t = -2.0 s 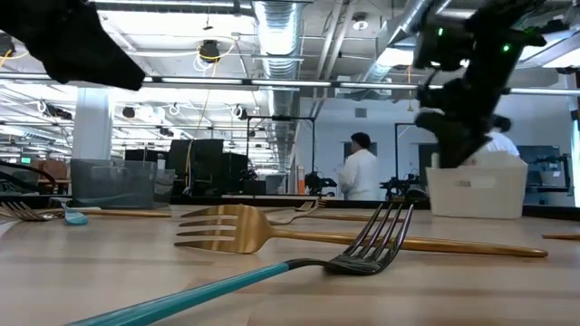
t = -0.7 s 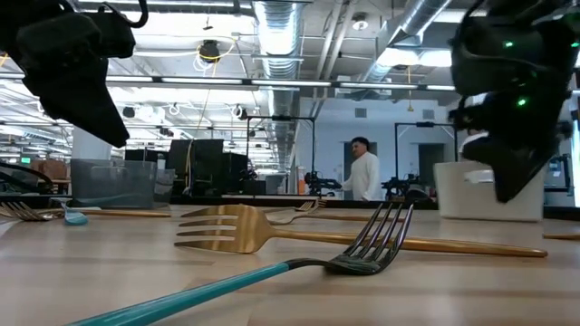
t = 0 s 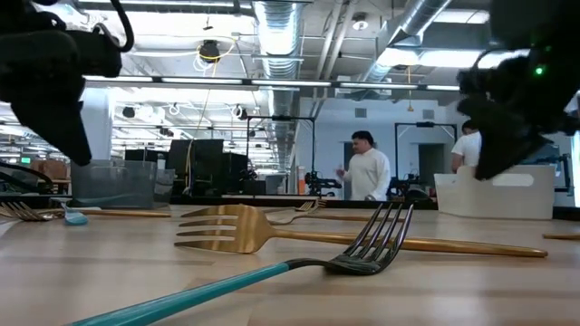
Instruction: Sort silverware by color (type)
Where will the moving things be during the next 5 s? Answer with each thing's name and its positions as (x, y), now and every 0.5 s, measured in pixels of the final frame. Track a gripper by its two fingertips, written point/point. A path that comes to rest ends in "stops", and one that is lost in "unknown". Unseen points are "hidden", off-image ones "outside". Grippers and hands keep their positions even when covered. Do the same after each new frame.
teal-handled black fork: (71, 213) (71, 213) (71, 213) (71, 213) (71, 213) (62, 214) (55, 214) (53, 214) (54, 214) (63, 213) (95, 202)
white-handled black fork: (49, 212) (49, 212) (49, 212) (49, 212) (49, 212) (49, 212) (49, 212) (49, 212) (49, 212) (52, 212) (63, 212)
robot's left gripper: (87, 164)/(88, 161) (102, 157)/(97, 160) (84, 196)/(54, 206) (93, 181)/(62, 187) (130, 167)/(105, 172) (93, 213)/(61, 218) (48, 200)/(4, 201) (108, 166)/(76, 170) (93, 196)/(62, 199) (67, 208)/(59, 208) (82, 203)/(81, 203)
robot's right gripper: (476, 176)/(486, 175) (428, 151)/(436, 155) (428, 152)/(435, 155) (422, 149)/(429, 152) (415, 145)/(423, 149) stops

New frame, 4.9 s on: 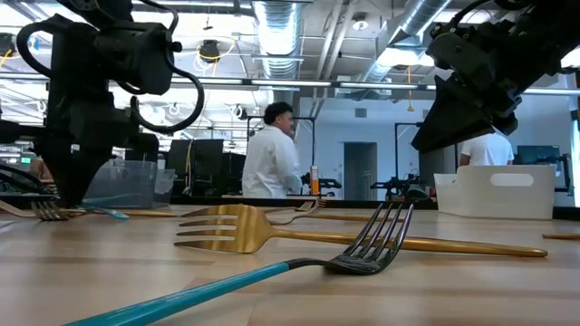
teal-handled black fork: (91, 209) (114, 171) (138, 133) (138, 144) (129, 182) (127, 197) stops
white-handled black fork: (63, 212) (65, 212) (68, 212) (69, 212) (69, 212) (69, 212) (69, 212) (69, 212) (69, 212) (71, 212) (75, 211)
robot's left gripper: (72, 208)/(71, 208) (140, 173)/(140, 173) (150, 127)/(150, 127) (143, 136)/(145, 137) (126, 156)/(134, 160) (175, 153)/(179, 154) (135, 176)/(138, 179) (173, 154)/(177, 155) (153, 152)/(157, 150) (97, 196)/(107, 195) (98, 182)/(110, 179)
robot's right gripper: (412, 145)/(419, 150) (412, 145)/(420, 150) (414, 145)/(421, 150) (415, 142)/(422, 147) (418, 146)/(424, 151) (416, 148)/(424, 154) (418, 149)/(425, 155) (412, 151)/(419, 156) (400, 146)/(409, 152) (405, 145)/(413, 152) (406, 145)/(414, 151)

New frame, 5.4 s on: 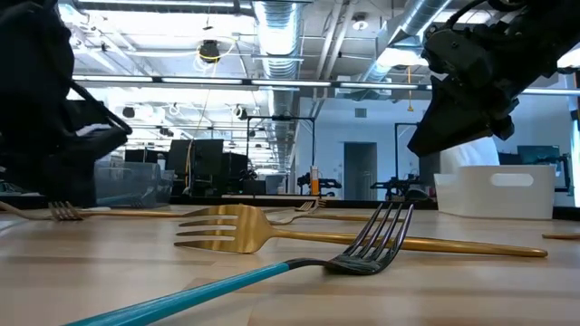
gold fork: (89, 213) (91, 215) (91, 215) (92, 215) (161, 181) (220, 200) (240, 222) stops
white-handled black fork: (77, 211) (92, 212) (93, 212) (95, 212) (168, 149) (220, 92) (246, 58) (247, 67) (333, 86) (422, 119) (475, 147)
robot's left gripper: (70, 208)/(88, 209) (93, 198)/(113, 198) (107, 205)/(127, 202) (109, 228)/(115, 229) (177, 157)/(180, 157) (233, 89)/(234, 89) (264, 46)/(265, 44) (262, 53)/(263, 53) (242, 93)/(245, 93) (230, 112)/(232, 112) (230, 113)/(233, 113)
robot's right gripper: (408, 148)/(416, 153) (409, 148)/(416, 153) (409, 148)/(416, 153) (406, 147)/(414, 152) (379, 117)/(387, 127) (333, 29)/(339, 48) (284, 20)/(294, 52) (270, 26)/(276, 38) (325, 68)/(328, 69) (419, 73)/(421, 73) (471, 133)/(475, 131)

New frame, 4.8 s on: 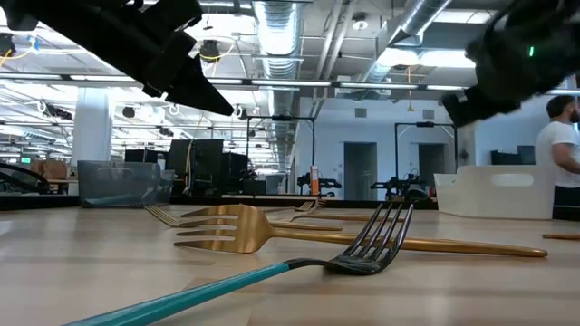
white-handled black fork: (471, 140) (480, 158) hidden hidden hidden hidden hidden hidden hidden hidden hidden
gold fork: (337, 237) (337, 237) (337, 237) (337, 237) (337, 237) (337, 237) (337, 237) (337, 237) (337, 237) (337, 237) (310, 234)
teal-handled black fork: hidden hidden hidden hidden hidden hidden hidden hidden hidden (569, 258) (546, 235)
robot's left gripper: (229, 112)/(232, 112) (231, 113)/(234, 113) (234, 112)/(237, 111) (240, 104)/(243, 103) (238, 106)/(240, 106) (230, 121)/(231, 122) (230, 121)/(231, 121) (230, 121)/(231, 122) (230, 120)/(231, 121) (228, 124)/(229, 125) (217, 141)/(218, 142)
robot's right gripper: (458, 111)/(461, 110) (469, 144)/(481, 141) (436, 143)/(457, 146) (393, 60)/(404, 75) (480, 83)/(476, 116) outside outside outside outside outside outside

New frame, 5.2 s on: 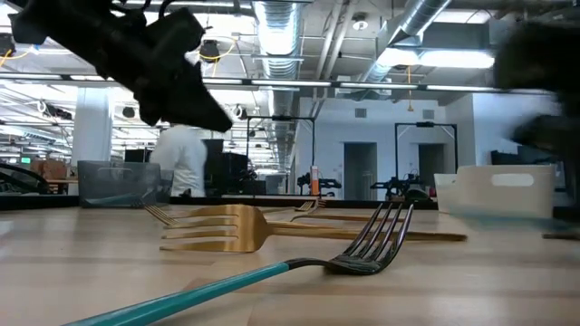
gold fork: (297, 232) (278, 228) stops
teal-handled black fork: (535, 224) (386, 97) (327, 61) (314, 60) (306, 56) (205, 45) (179, 96) (154, 147) (129, 194) stops
robot's left gripper: (228, 129)/(231, 126) (251, 90)/(254, 85) (272, 37)/(274, 25) (288, 17)/outside (288, 8)/(288, 7) (217, 55)/(217, 55) (161, 112)/(161, 112) (166, 135)/(166, 137) (172, 136)/(178, 143) (209, 81)/(213, 77) (247, 87)/(250, 80)
robot's right gripper: (556, 236)/(553, 235) (360, 84)/(362, 85) (306, 48)/(308, 50) (299, 55)/(301, 57) (294, 44)/(295, 46) (302, 73)/(307, 78) (305, 82)/(310, 87) (309, 87)/(313, 92) (310, 88)/(315, 92) (338, 131)/(342, 135) (483, 167)/(482, 168)

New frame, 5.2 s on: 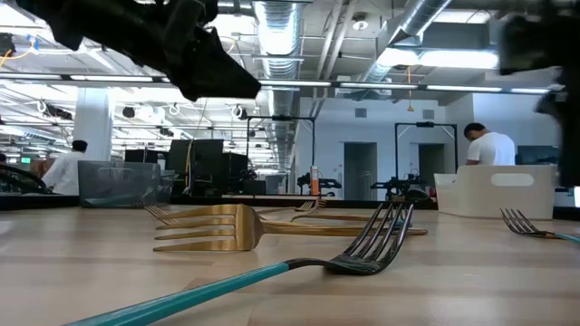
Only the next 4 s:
teal-handled black fork: (551, 233) (551, 233) (551, 233) (551, 233) (551, 233) (516, 235) (498, 235) stops
gold fork: (566, 236) (566, 236) hidden hidden hidden (557, 165) (420, 89) (308, 45) (266, 33)
robot's left gripper: (257, 94)/(260, 88) (257, 97)/(260, 90) (257, 97)/(260, 91) (254, 103)/(258, 96) (251, 107)/(255, 100) (251, 106)/(255, 98) (269, 62)/(270, 48) (277, 17)/outside outside
robot's right gripper: (573, 185)/(560, 185) outside outside outside outside outside (420, 93)/(420, 93) (302, 11)/(303, 13) (256, 19)/(257, 20)

